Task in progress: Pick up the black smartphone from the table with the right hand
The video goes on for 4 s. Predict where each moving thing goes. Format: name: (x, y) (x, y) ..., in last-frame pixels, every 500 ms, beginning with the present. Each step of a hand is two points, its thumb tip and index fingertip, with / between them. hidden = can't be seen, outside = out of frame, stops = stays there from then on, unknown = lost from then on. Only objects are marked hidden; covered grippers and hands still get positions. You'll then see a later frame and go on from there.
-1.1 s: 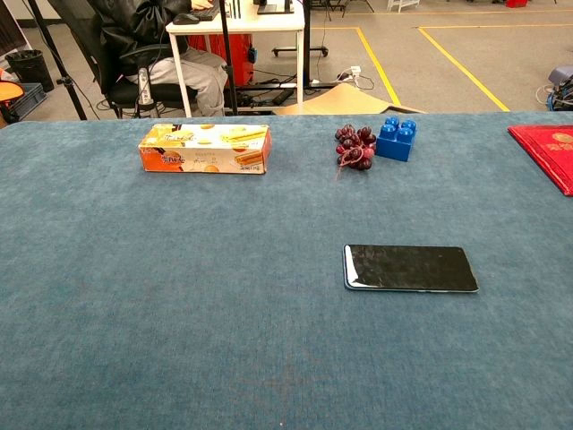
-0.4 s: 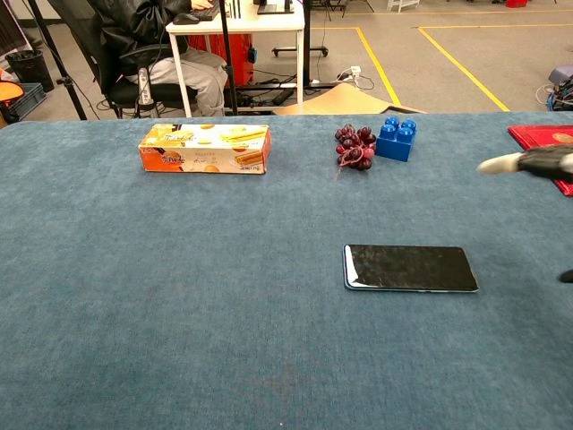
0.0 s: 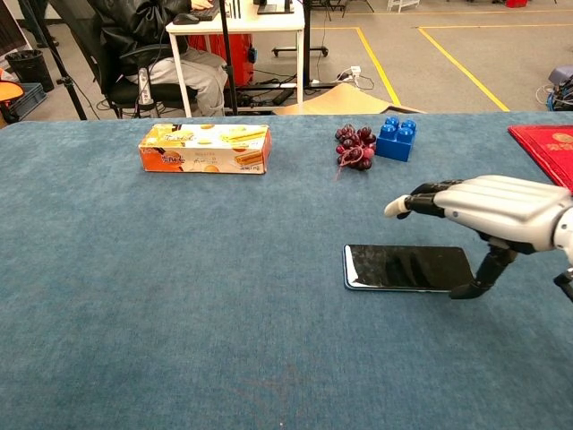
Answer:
black smartphone with light blue back: (410, 268) (410, 268) (410, 268) (410, 269) (411, 271) (397, 245) (396, 216) (389, 216) (389, 216)
right robot hand: (450, 295)/(386, 213) (420, 298)/(365, 229) (417, 297)/(365, 236) (415, 297)/(368, 245) (416, 297)/(372, 250) (411, 251)/(381, 234) (410, 209)/(387, 194) (379, 181)/(364, 172) (375, 156)/(356, 143)

